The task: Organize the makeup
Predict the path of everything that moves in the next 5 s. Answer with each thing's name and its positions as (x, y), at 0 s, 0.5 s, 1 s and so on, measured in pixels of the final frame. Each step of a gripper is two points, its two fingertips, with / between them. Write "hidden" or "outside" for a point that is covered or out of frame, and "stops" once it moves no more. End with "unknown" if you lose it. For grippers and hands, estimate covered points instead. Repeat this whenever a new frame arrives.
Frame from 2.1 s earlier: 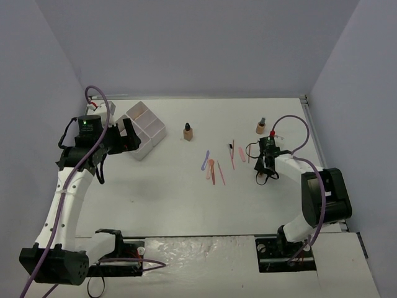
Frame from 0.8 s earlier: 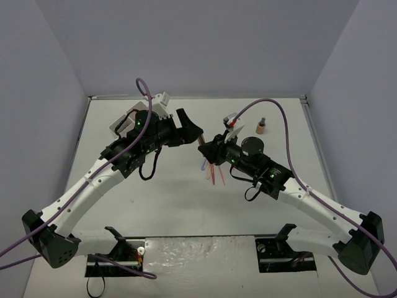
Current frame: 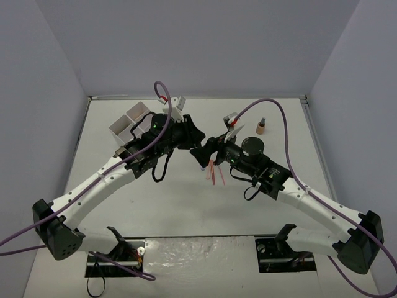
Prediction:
gold lipstick tube: hidden (162, 135) (126, 123) (123, 127) stops
left gripper: (205, 136)/(201, 141) (166, 134)/(162, 135) (131, 121)/(127, 121) (128, 125)/(124, 125) (128, 128)/(122, 126) (133, 127)/(121, 125) (145, 125)/(127, 123) (173, 148)/(158, 145) (202, 170)/(189, 166) (208, 172)/(197, 168) (208, 170)/(201, 168)
right gripper: (190, 151)/(203, 166) (197, 155)/(207, 169) (206, 156)/(213, 170) (208, 157)/(215, 168) (207, 157)/(215, 169) (208, 157)/(216, 169) (211, 157)/(218, 168) (219, 159)/(226, 172) (227, 161)/(234, 175) (230, 162)/(236, 177) (230, 162)/(236, 176)

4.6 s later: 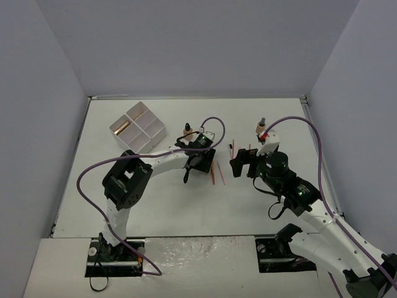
left gripper: (208, 173)/(198, 169) (208, 169)/(201, 167) (199, 163)/(194, 162) (179, 153)/(174, 153) (156, 136)/(152, 136) (148, 128)/(144, 128) (147, 128)/(142, 127) (161, 133)/(149, 131) (192, 159)/(177, 157) (209, 177)/(195, 174) (214, 182)/(202, 179)

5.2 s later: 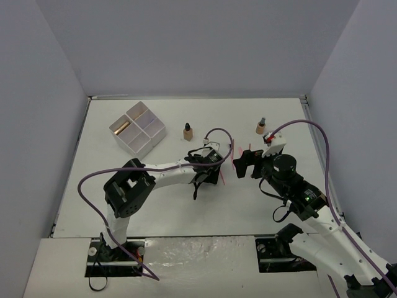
left gripper: (216, 184)/(205, 181) (213, 177)/(208, 176) (195, 177)/(191, 177) (158, 135)/(154, 135) (152, 131)/(147, 131) (147, 128)/(141, 126) (149, 126)/(138, 124) (146, 122)/(130, 118) (138, 147)/(124, 147) (139, 157)/(125, 159) (143, 156)/(131, 160)
right gripper: (233, 162)/(240, 178) (233, 163)/(240, 178) (233, 163)/(240, 178) (231, 163)/(236, 177) (230, 162)/(236, 176) (230, 161)/(235, 174) (230, 160)/(234, 172) (231, 166)/(244, 168) (240, 156)/(255, 158) (238, 158)/(250, 158) (238, 157)/(245, 158)

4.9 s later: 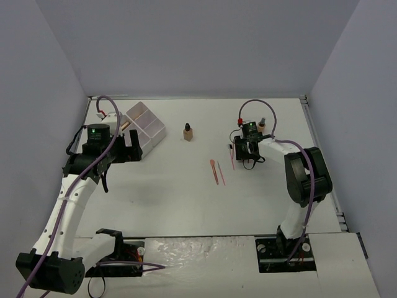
short pink tube: (242, 155) hidden (196, 141) (188, 146) (183, 146) (171, 138) (150, 120) hidden hidden hidden (140, 115)
left gripper: (141, 158)/(126, 161) (151, 149)/(144, 156) (178, 133)/(169, 141) (188, 138)/(180, 145) (186, 139)/(183, 143) (173, 130)/(170, 134) (152, 118)/(149, 119) (151, 119)/(143, 118) (157, 121)/(142, 121) (195, 150)/(180, 150) (222, 172)/(209, 172)
right gripper: (238, 160)/(245, 160) (236, 152)/(241, 153) (197, 149)/(201, 148) (188, 153)/(193, 152) (185, 154)/(190, 155) (185, 155)/(195, 170) (200, 157)/(208, 170) (205, 159)/(212, 171) (211, 157)/(217, 169) (223, 162)/(228, 175) (233, 167)/(238, 181)

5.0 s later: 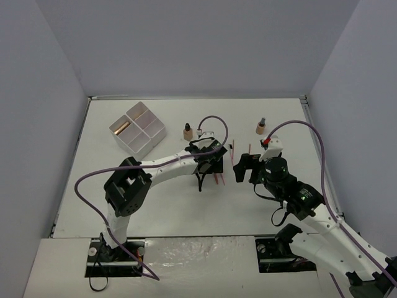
coral round-headed makeup brush: (215, 171) (215, 171) hidden hidden hidden (132, 135) (132, 136) (132, 137) (132, 137) hidden hidden
thin pink makeup brush: (221, 173) (221, 173) (221, 173) (221, 173) (221, 173) (221, 173) (221, 173) (221, 173) (221, 173) (214, 175) (191, 158)
left gripper: (223, 173)/(209, 173) (222, 172)/(215, 172) (209, 174)/(205, 175) (153, 144)/(149, 144) (133, 132)/(129, 131) (133, 133)/(129, 132) (135, 132)/(125, 131) (138, 129)/(124, 130) (140, 133)/(132, 139) (171, 137)/(161, 144) (192, 148)/(182, 151)
right gripper: (233, 168)/(239, 182) (235, 170)/(241, 184) (235, 171)/(241, 186) (228, 172)/(234, 184) (224, 171)/(229, 182) (222, 171)/(227, 182) (221, 177)/(230, 182) (221, 181)/(231, 181) (220, 180)/(226, 179) (214, 182)/(218, 181) (190, 160)/(194, 161)

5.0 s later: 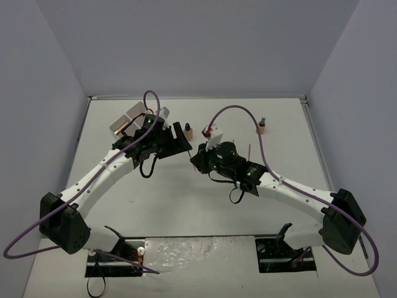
thin pink makeup brush: (191, 158) (190, 157) (156, 136) (134, 125) (133, 130) hidden hidden hidden hidden hidden hidden
slim coral makeup pencil: (249, 153) (249, 153) hidden hidden hidden (249, 153) (249, 153) (249, 153) (223, 141) (202, 138) (197, 141)
left gripper: (192, 148)/(182, 151) (190, 148)/(186, 150) (159, 135)/(155, 136) (136, 126)/(132, 125) (136, 127)/(129, 126) (139, 126)/(123, 126) (142, 130)/(130, 134) (150, 135)/(143, 141) (174, 131)/(166, 139) (194, 129)/(186, 137) (197, 131)/(193, 135)
right gripper: (190, 160)/(194, 161) (189, 159)/(193, 160) (200, 158)/(205, 167) (215, 156)/(220, 168) (222, 157)/(225, 169) (239, 159)/(253, 164) (243, 158)/(255, 161) (246, 156)/(252, 157) (222, 144)/(226, 145) (202, 141)/(205, 142) (196, 143)/(199, 144)

